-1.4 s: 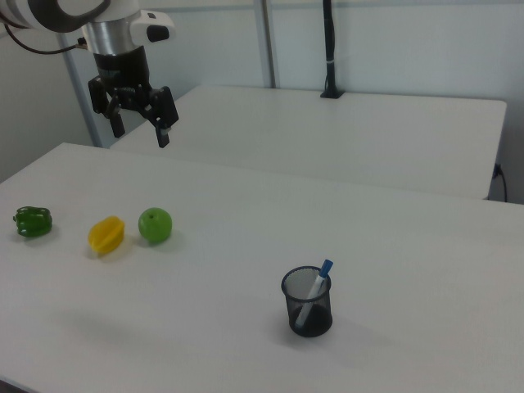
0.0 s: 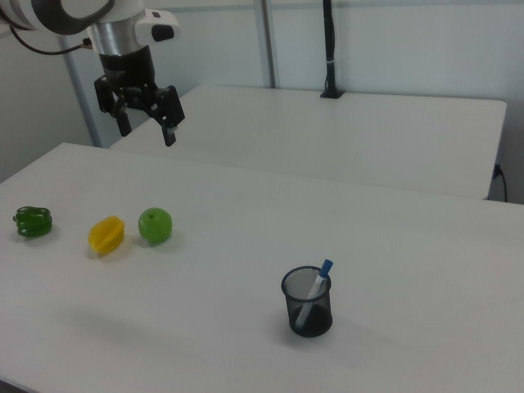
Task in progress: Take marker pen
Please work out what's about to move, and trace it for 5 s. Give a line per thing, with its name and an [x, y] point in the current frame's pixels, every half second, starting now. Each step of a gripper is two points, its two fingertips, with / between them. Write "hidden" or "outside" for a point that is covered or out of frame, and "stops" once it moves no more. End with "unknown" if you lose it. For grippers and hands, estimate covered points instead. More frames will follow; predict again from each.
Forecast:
blue and white marker pen: [314, 295] [314, 295] [314, 295] [314, 295] [314, 295] [314, 294] [315, 292] [318, 291] [316, 284] [277, 245] [238, 207]
black mesh pen holder: [308, 301] [308, 301] [308, 301] [308, 301] [308, 301] [309, 301] [311, 301] [314, 304] stops
gripper: [171, 144]/[130, 135] [243, 165]/[206, 156] [310, 213]/[270, 203] [349, 246]/[309, 237] [356, 263]/[321, 255] [352, 273]/[322, 265] [339, 270]/[325, 267] [335, 269]/[328, 267] [336, 256]/[328, 255] [321, 218]/[313, 216] [267, 171]/[259, 170]

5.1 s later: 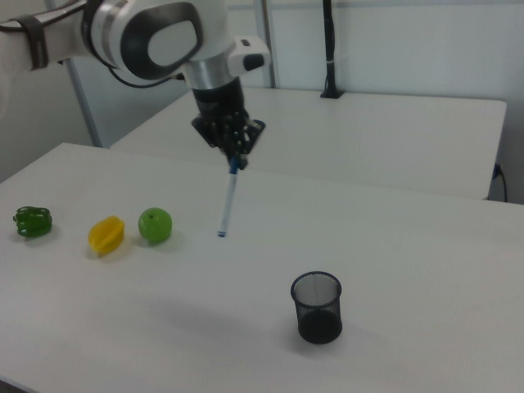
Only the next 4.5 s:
blue and white marker pen: [228, 197] [211, 214] [194, 230] [178, 245] [182, 253] [186, 260] [182, 261] [176, 260] stops
gripper: [247, 167]/[239, 165] [188, 165]/[181, 163] [177, 191]/[172, 189] [194, 224]/[188, 223] [206, 240]/[200, 239] [205, 240]/[197, 239] [213, 240]/[187, 237] [217, 230]/[186, 226] [204, 189]/[171, 185] [153, 170]/[122, 161]

